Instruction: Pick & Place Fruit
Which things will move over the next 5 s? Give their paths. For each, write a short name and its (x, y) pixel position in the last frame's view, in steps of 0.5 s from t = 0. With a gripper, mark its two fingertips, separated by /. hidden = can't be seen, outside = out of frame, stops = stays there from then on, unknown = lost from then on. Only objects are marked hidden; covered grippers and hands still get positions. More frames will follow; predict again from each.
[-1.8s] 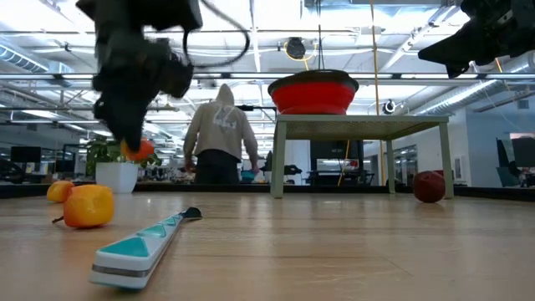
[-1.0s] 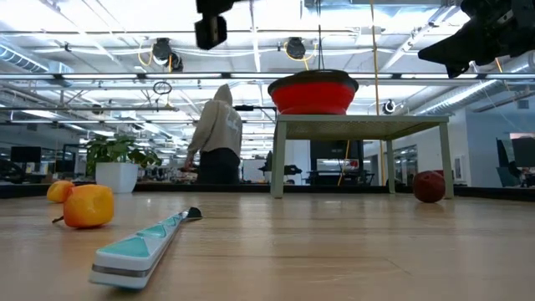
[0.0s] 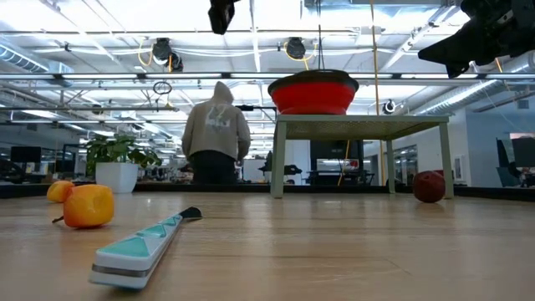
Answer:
red-orange fruit: hidden (267, 0) hidden hidden hidden hidden (302, 0) (308, 33) hidden hidden hidden
robot's left gripper: outside outside outside outside outside outside outside (311, 37)/(318, 32) (304, 74)/(310, 70) (302, 77)/(308, 74) (297, 82)/(307, 77)
robot's right gripper: (419, 57)/(419, 57) (419, 57)/(419, 57) (419, 57)/(419, 57) (419, 57)/(419, 57) (419, 57)/(419, 57) (417, 39)/(417, 39) (417, 36)/(417, 36) (417, 38)/(417, 38) (418, 43)/(418, 43) stops

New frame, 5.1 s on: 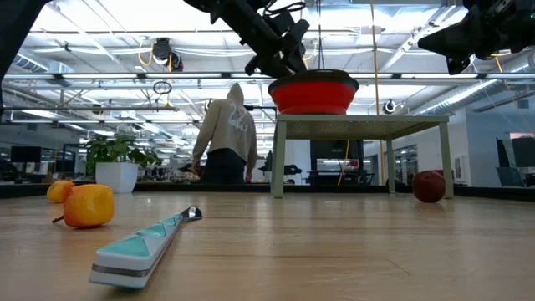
robot's left gripper: (297, 82)/(308, 77) (299, 71)/(311, 66) (298, 36)/(307, 30) (306, 16)/(308, 14) outside outside (233, 39)/(233, 39) (194, 96)/(194, 96) (146, 135)/(146, 135) (111, 129)/(111, 129) (83, 138)/(84, 138)

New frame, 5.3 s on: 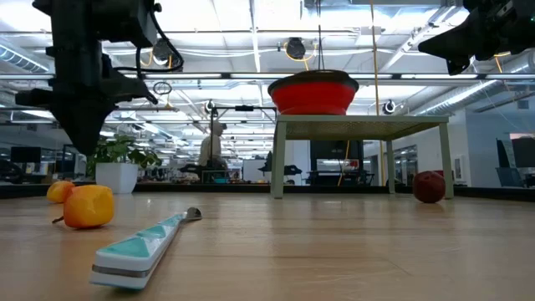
yellow-orange fruit: (61, 191) (61, 191) (61, 191) (61, 191) (61, 191) (58, 191) (55, 191) (83, 155) (102, 133) (137, 110) (214, 41)
robot's left gripper: (81, 156)/(85, 156) (70, 157)/(94, 157) (66, 157)/(96, 158) (48, 190)/(82, 191) (48, 202)/(82, 201) (50, 203)/(76, 202) (56, 203)/(68, 202) (82, 165)/(93, 164) (105, 141)/(115, 139) (150, 127)/(157, 122) (229, 42)/(231, 30)

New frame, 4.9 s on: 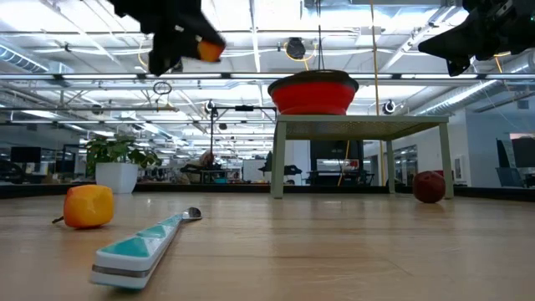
yellow-orange fruit: (210, 49) (230, 8) (231, 15) (232, 18) (232, 17) (235, 11) (242, 6) (252, 4) (267, 10) (283, 38) hidden
robot's left gripper: (221, 58)/(224, 46) (241, 13)/outside (242, 22)/(246, 8) (238, 30)/(243, 18) (239, 29)/(244, 15) (241, 20)/(245, 9) (244, 13)/(248, 4) (250, 5)/outside (274, 10)/(279, 5) (291, 42)/(296, 38) (294, 80)/(299, 77)

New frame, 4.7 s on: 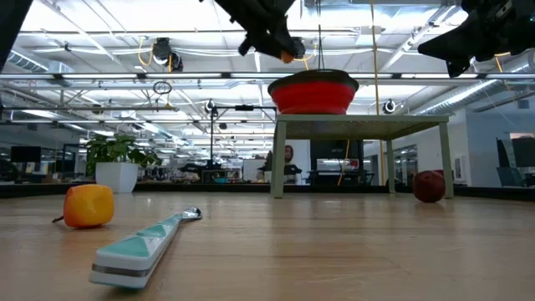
robot's left gripper: (292, 60)/(297, 57) (294, 83)/(299, 81) (289, 88)/(296, 84) (282, 76)/(294, 70) (268, 25)/(280, 9) (258, 23)/(271, 3) (260, 38)/(275, 16) outside outside (287, 24)/(297, 1) (267, 27)/(273, 2)
robot's right gripper: (418, 52)/(418, 52) (418, 52)/(418, 52) (418, 52)/(418, 52) (418, 52)/(418, 52) (419, 51)/(419, 51) (420, 57)/(420, 57) (423, 67)/(423, 67) (425, 74)/(425, 74) (437, 79)/(437, 79) (423, 85)/(423, 85) (411, 66)/(411, 66)

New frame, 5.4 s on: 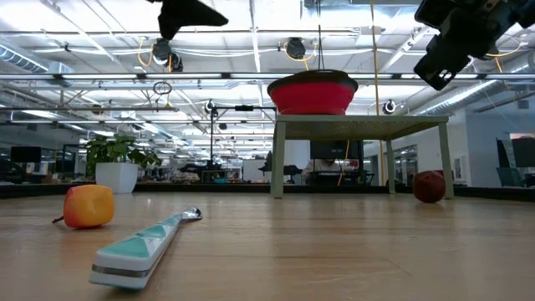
robot's left gripper: (227, 24)/outside (188, 34)/(184, 9) (153, 44)/(140, 20) (143, 67)/(130, 48) (143, 68)/(131, 49) (143, 68)/(131, 49) (143, 69)/(131, 49) (143, 69)/(131, 49) stops
robot's right gripper: (422, 68)/(422, 68) (447, 68)/(447, 68) (518, 76)/(518, 76) outside outside outside outside outside outside outside outside

